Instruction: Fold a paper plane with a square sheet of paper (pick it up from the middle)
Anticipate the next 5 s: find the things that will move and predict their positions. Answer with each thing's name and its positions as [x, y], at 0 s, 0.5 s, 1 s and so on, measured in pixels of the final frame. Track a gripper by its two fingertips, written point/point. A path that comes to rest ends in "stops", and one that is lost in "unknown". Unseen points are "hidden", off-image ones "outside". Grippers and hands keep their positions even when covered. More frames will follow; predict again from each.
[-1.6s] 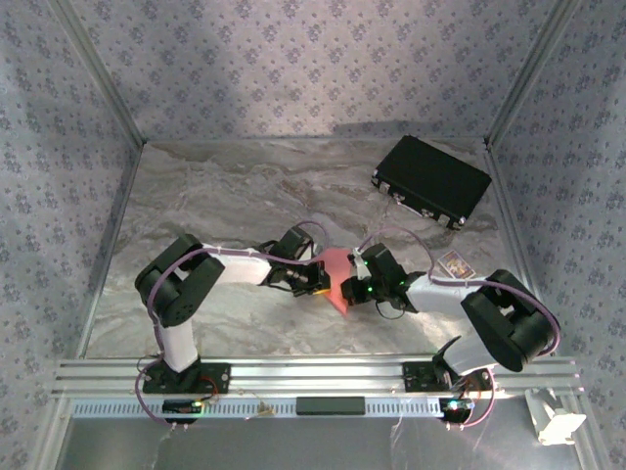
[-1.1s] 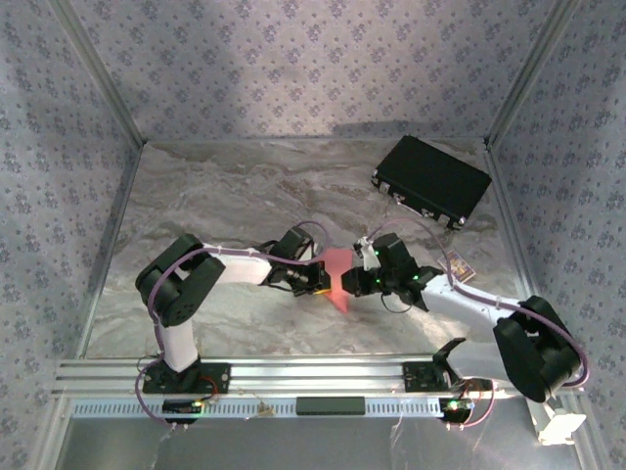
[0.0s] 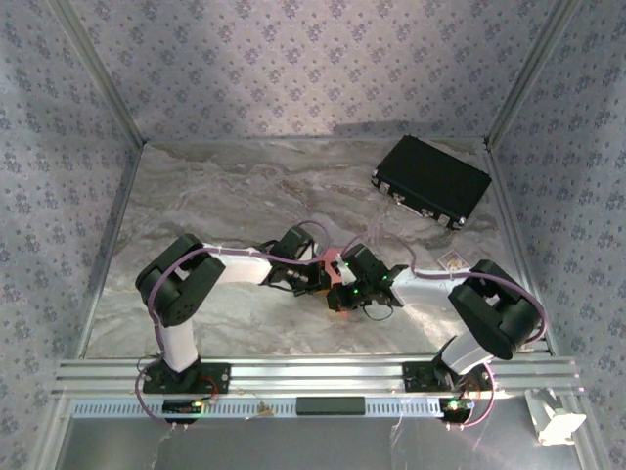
robot's right gripper: [329, 304]/[329, 304] [334, 307]/[334, 307] [342, 315]/[343, 315] [333, 301]/[334, 301] [337, 309]/[338, 309] [349, 319]/[349, 319] [338, 300]/[338, 300] stops

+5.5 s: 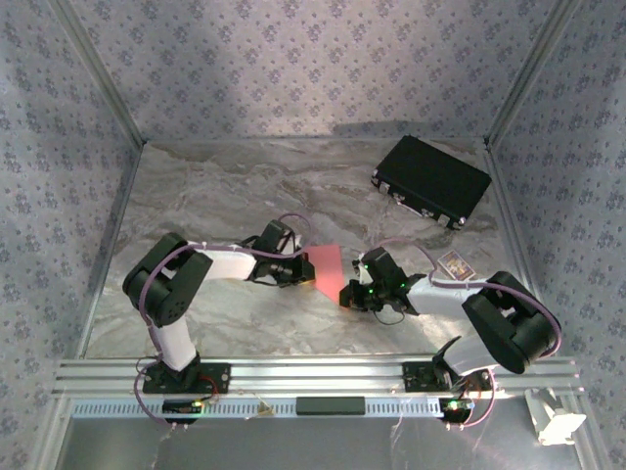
robot's left gripper: [314, 277]/[314, 277] [312, 276]/[312, 276] [313, 275]/[313, 275] [313, 274]/[313, 274] [312, 274]/[313, 274] [321, 269]/[321, 269] [323, 282]/[323, 282] [312, 273]/[312, 273] [313, 265]/[315, 264] [322, 273]/[322, 273] [322, 274]/[322, 274]
robot's right gripper: [340, 302]/[340, 302] [338, 299]/[338, 300] [316, 289]/[316, 289] [317, 287]/[318, 287] [332, 294]/[332, 294] [331, 294]/[332, 294] [332, 293]/[332, 293] [332, 293]/[332, 293] [332, 293]/[332, 293] [332, 293]/[332, 293] [324, 285]/[324, 285]

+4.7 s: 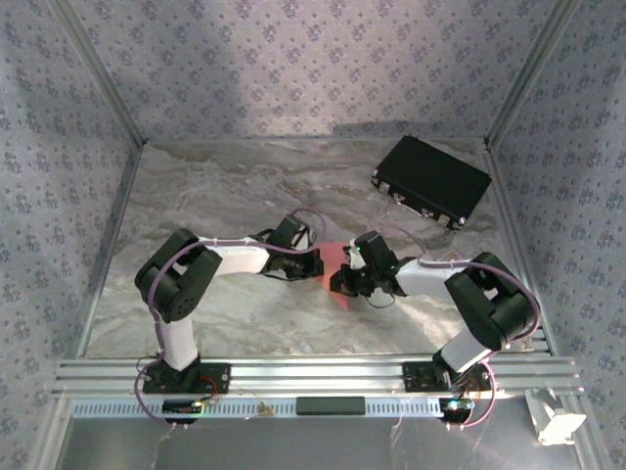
robot's left gripper: [322, 274]/[322, 274] [322, 274]/[322, 274] [323, 274]/[323, 274] [324, 276]/[324, 276] [323, 282]/[324, 282] [310, 271]/[315, 270] [303, 273]/[310, 271] [303, 271]/[310, 269] [304, 272]/[317, 267] [314, 272]/[326, 266] [319, 269]/[327, 265]
robot's right gripper: [329, 288]/[330, 288] [324, 287]/[324, 287] [339, 301]/[339, 301] [355, 306]/[355, 307] [360, 295]/[366, 297] [351, 287]/[359, 289] [347, 283]/[352, 285] [348, 283]/[349, 283] [352, 279]/[352, 279] stops

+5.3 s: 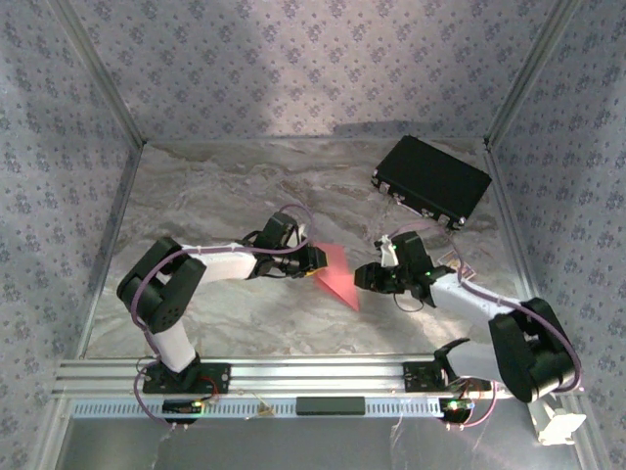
pink folded paper: [335, 274] [335, 273] [335, 273] [334, 273] [333, 272] [333, 273] [333, 273] [333, 272] [330, 273] [325, 273] [320, 273]
robot's left gripper: [322, 268]/[327, 264] [325, 265]/[326, 264] [325, 264]/[326, 263] [325, 264]/[326, 263] [325, 264]/[326, 263] [326, 264]/[326, 263] [325, 263]/[326, 263] [325, 263]/[325, 263] [320, 263]/[327, 260] [305, 256]/[319, 248] [304, 257]/[318, 249]
robot's right gripper: [354, 279]/[361, 280] [350, 292]/[364, 285] [346, 297]/[355, 289] [342, 296]/[350, 287] [345, 294]/[350, 289] [346, 293]/[349, 290] [346, 292]/[350, 288] [346, 290]/[350, 287] [347, 290]/[347, 289] [339, 287]/[339, 287] [334, 289]/[335, 289]

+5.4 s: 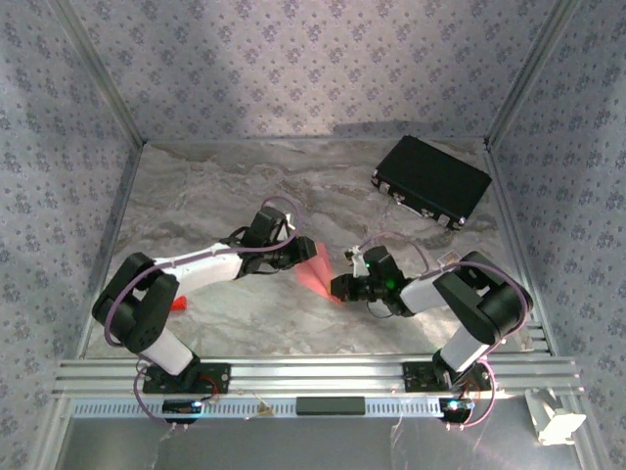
robot's left gripper: [307, 257]/[315, 252] [316, 260]/[317, 260] [318, 265]/[318, 265] stops
robot's right gripper: [328, 287]/[328, 287] [327, 285]/[327, 285] [327, 284]/[327, 285] [327, 284]/[327, 284] [327, 284]/[328, 284] [327, 283]/[330, 285] [330, 290]/[333, 291] [333, 294]/[336, 295] [335, 298]/[336, 298] [336, 300]/[337, 300] [339, 303]/[339, 303]

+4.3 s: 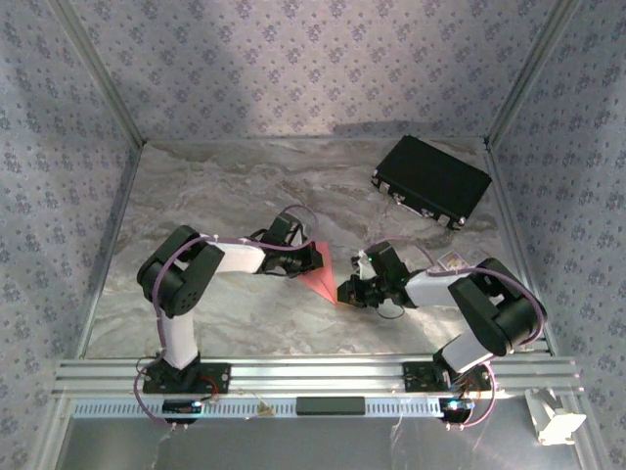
robot's right gripper: [336, 299]/[337, 299] [339, 303]/[340, 303] [343, 303]/[345, 304] [323, 282]/[324, 282] [325, 292]/[326, 292] [331, 296]/[331, 296] [339, 305]/[339, 305] [342, 304]/[343, 304] [324, 280]/[324, 280] [325, 284]/[325, 284] [332, 293]/[332, 293]

